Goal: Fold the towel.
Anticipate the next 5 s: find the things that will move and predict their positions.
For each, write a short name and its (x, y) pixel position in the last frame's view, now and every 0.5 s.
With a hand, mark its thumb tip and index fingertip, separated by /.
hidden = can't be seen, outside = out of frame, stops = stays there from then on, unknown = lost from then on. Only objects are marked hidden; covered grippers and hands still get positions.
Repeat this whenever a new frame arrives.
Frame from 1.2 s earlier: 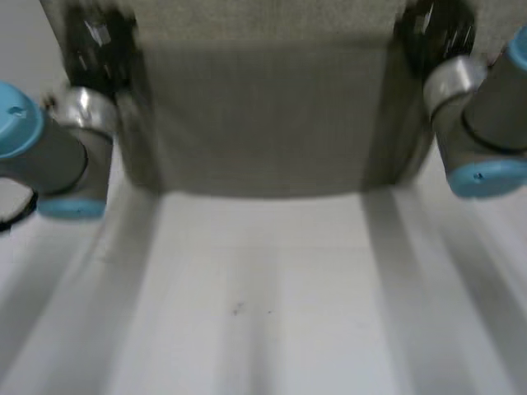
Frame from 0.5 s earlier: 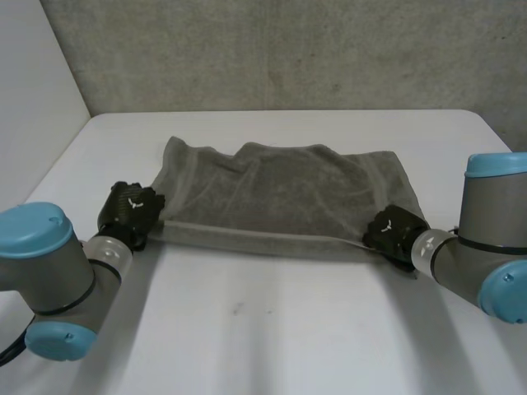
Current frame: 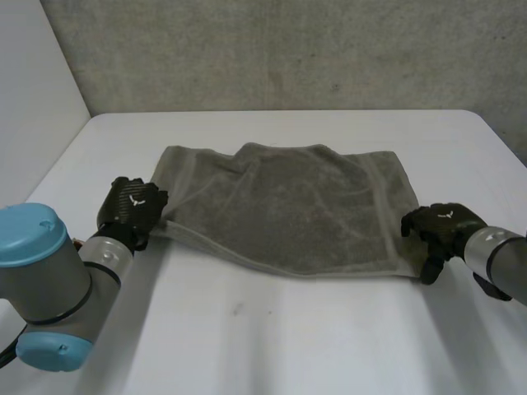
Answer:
gray towel: (291, 209) (291, 208) (289, 206) (284, 219) (282, 244) (285, 247) (287, 236) (290, 225) (320, 231) (351, 236) (381, 242)
left robot hand: (157, 227)/(165, 212) (153, 226)/(160, 211) (151, 230)/(158, 216) (147, 256)/(155, 240) (137, 269)/(148, 252) (137, 234)/(149, 211) (143, 223)/(162, 184) (150, 212)/(175, 158) (152, 222)/(173, 159) (154, 232)/(172, 161) (156, 241)/(171, 162)
right robot hand: (426, 281)/(404, 235) (419, 287)/(407, 247) (422, 267)/(416, 243) (441, 262)/(430, 246) (462, 272)/(439, 250) (455, 248)/(431, 219) (443, 232)/(420, 187) (431, 216)/(409, 156) outside outside outside

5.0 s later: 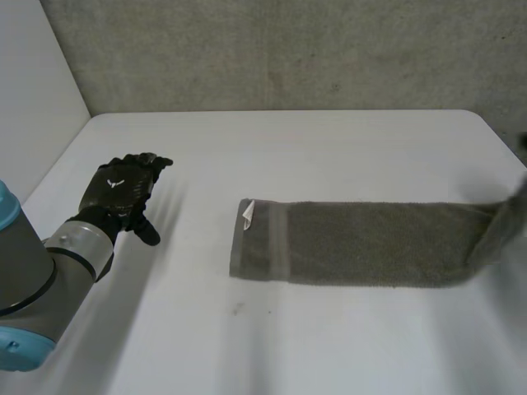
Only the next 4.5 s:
gray towel: (381, 242) (335, 236) (322, 240) (312, 239) (318, 241) (322, 238) (302, 239) (281, 241) stops
left robot hand: (156, 241)/(171, 162) (159, 244)/(176, 164) (171, 247)/(190, 166) (181, 248)/(202, 164) (184, 257)/(205, 172) (184, 261)/(205, 175) (196, 241)/(213, 155) (216, 234)/(227, 154) (232, 251)/(235, 179) (169, 136)/(165, 29)
right robot hand: outside (298, 226)/(284, 199) (386, 275)/(364, 221) (379, 241)/(367, 208) (398, 266)/(389, 236) (410, 262)/(403, 241) (348, 254)/(334, 208) (293, 254)/(274, 185) (327, 237)/(316, 171) (391, 108)/(393, 7)

